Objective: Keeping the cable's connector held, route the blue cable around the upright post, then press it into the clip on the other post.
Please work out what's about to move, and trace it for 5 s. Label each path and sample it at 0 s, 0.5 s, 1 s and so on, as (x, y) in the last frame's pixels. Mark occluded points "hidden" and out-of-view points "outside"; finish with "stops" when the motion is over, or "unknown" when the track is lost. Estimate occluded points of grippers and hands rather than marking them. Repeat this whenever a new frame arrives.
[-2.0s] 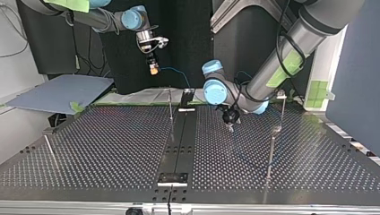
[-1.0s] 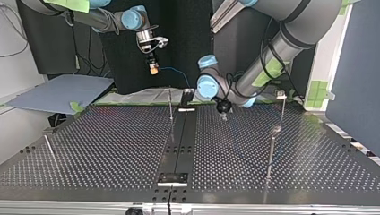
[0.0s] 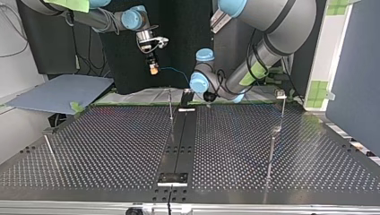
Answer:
robot's left gripper: (210, 102) (202, 100) (195, 92) (188, 89) (186, 88) (184, 87) (179, 86) (179, 89) stops
robot's right gripper: (155, 70) (154, 70) (154, 70) (152, 70) (151, 71) (144, 72) (141, 72) stops

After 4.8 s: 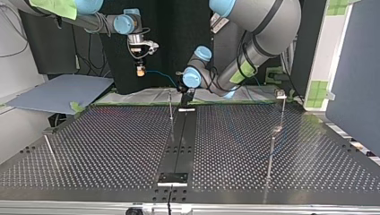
blue cable with connector: (229, 115) (228, 115) (228, 114) (227, 114) (226, 112) (224, 110) (224, 106) (224, 103) (224, 99) (219, 97) (213, 99)
robot's left gripper: (178, 92) (180, 93) (184, 97) (185, 97) (184, 96) (181, 96) (179, 95) (180, 93) (179, 94) (179, 98) (183, 104)
robot's right gripper: (141, 72) (139, 75) (138, 81) (135, 84) (130, 85) (126, 88) (125, 88) (127, 85) (127, 87) (125, 91) (122, 96)

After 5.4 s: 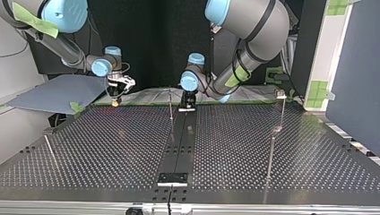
blue cable with connector: (208, 101) (208, 100) (209, 98) (209, 93) (209, 89) (210, 82) (212, 82) (215, 96) (218, 115) (221, 134) (224, 136)
robot's left gripper: (188, 106) (186, 106) (189, 95) (195, 96) (204, 94) (206, 81) (215, 81) (216, 98) (227, 119) (255, 144) (299, 170)
robot's right gripper: (116, 101) (117, 100) (122, 97) (122, 97) (124, 97) (131, 89) stops

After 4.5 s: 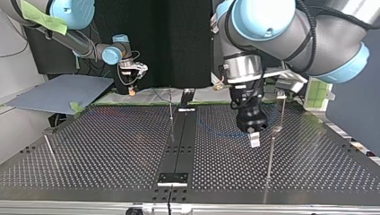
blue cable with connector: (221, 134) (224, 136) (228, 137) (230, 139) (231, 137) (232, 136) (233, 133) (233, 132) stops
robot's left gripper: (255, 144) (299, 170) (296, 184) (311, 194) (302, 181) (305, 167) (295, 158) (284, 140) (278, 136) (281, 132) (283, 123)

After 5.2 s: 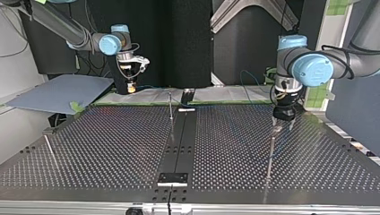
blue cable with connector: (233, 129) (233, 126) (234, 124) (234, 123) (232, 122) stops
robot's left gripper: (283, 125) (283, 125) (284, 126) (284, 124) (287, 120) (284, 116) (287, 118) (296, 116) (298, 130) (284, 130) (282, 133)
robot's right gripper: (132, 87) (138, 88) (145, 76) (146, 70) (149, 63) (148, 58) (145, 61) stops

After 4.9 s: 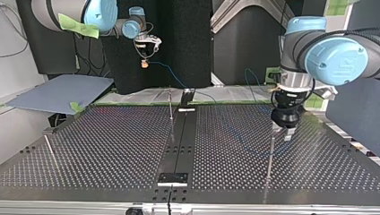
robot's left gripper: (282, 132) (284, 135) (284, 135) (272, 136) (245, 133) (237, 130) (236, 134) (235, 137) (238, 137) (239, 136) (235, 129)

